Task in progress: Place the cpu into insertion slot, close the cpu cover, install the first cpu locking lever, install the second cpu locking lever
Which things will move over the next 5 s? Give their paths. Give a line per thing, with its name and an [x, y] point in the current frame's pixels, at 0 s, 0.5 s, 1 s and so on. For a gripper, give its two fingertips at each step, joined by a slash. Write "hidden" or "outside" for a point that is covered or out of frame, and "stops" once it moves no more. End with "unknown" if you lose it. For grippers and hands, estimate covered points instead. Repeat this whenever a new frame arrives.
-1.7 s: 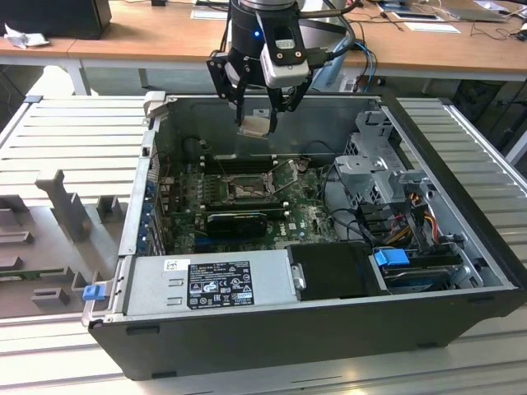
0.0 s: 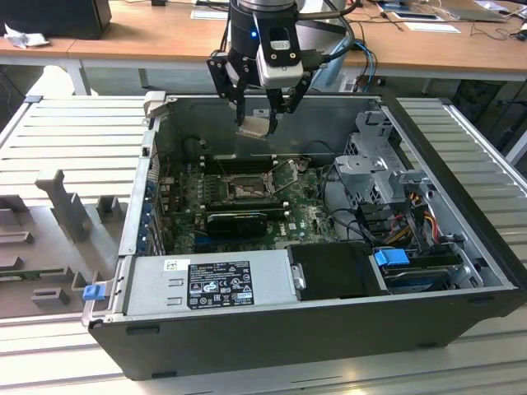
gripper: [270, 131]/[243, 125] [271, 132]/[244, 125] [270, 134]/[244, 126] [270, 136]/[244, 128] [271, 136]/[245, 128] [271, 137]/[245, 128] [271, 137]/[246, 128] [271, 138]/[247, 128] stops

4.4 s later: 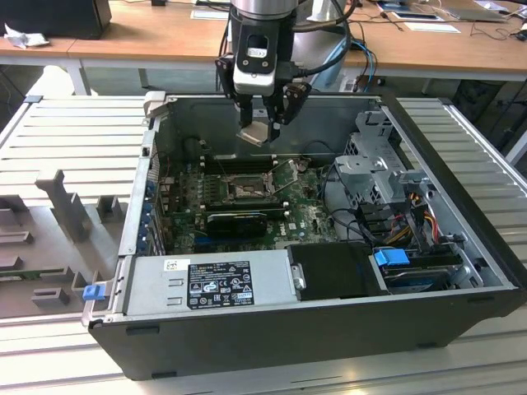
gripper: [271, 140]/[248, 128] [271, 142]/[248, 130] [271, 143]/[249, 131] [271, 143]/[249, 131] [271, 144]/[250, 131] [271, 145]/[251, 131] [271, 145]/[252, 131] [270, 146]/[253, 131] [270, 147]/[254, 131] [270, 147]/[254, 132] [270, 151]/[254, 136]

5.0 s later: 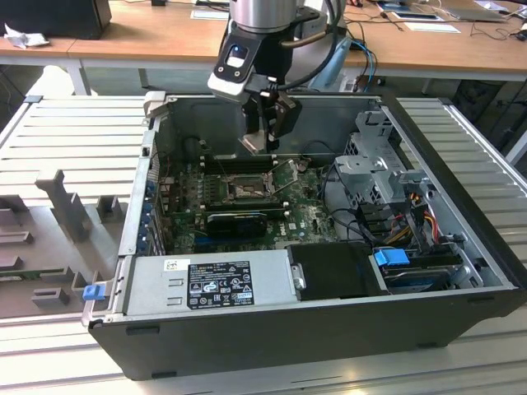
square silver CPU: [256, 142] [256, 145] [255, 148] [255, 150] [255, 151] [255, 153] [254, 155] [254, 156] [254, 158] stops
gripper: [270, 151]/[254, 136] [269, 154]/[254, 139] [269, 157]/[254, 142] [269, 159]/[254, 144] [268, 162]/[255, 145] [268, 163]/[256, 147] [267, 165]/[256, 149] [267, 167]/[256, 150] [267, 168]/[256, 151] [266, 170]/[257, 153] [265, 173]/[258, 156]

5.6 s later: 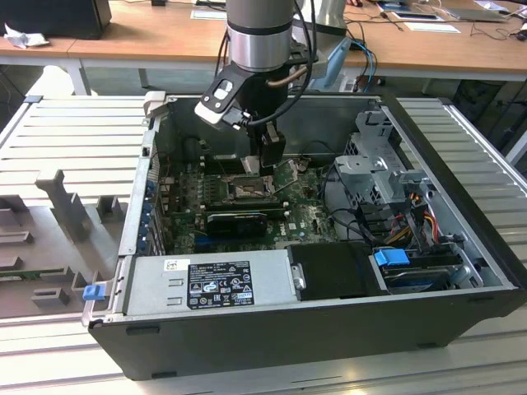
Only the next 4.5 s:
square silver CPU: [253, 164] [252, 167] [252, 169] [251, 171] [251, 174] [251, 178] stops
gripper: [265, 176]/[257, 158] [264, 179]/[257, 162] [264, 181]/[257, 163] [264, 183]/[257, 165] [263, 188]/[257, 170] [262, 190]/[258, 173] [261, 194]/[257, 176] [261, 195]/[257, 178] [260, 193]/[257, 176] [260, 191]/[256, 174]

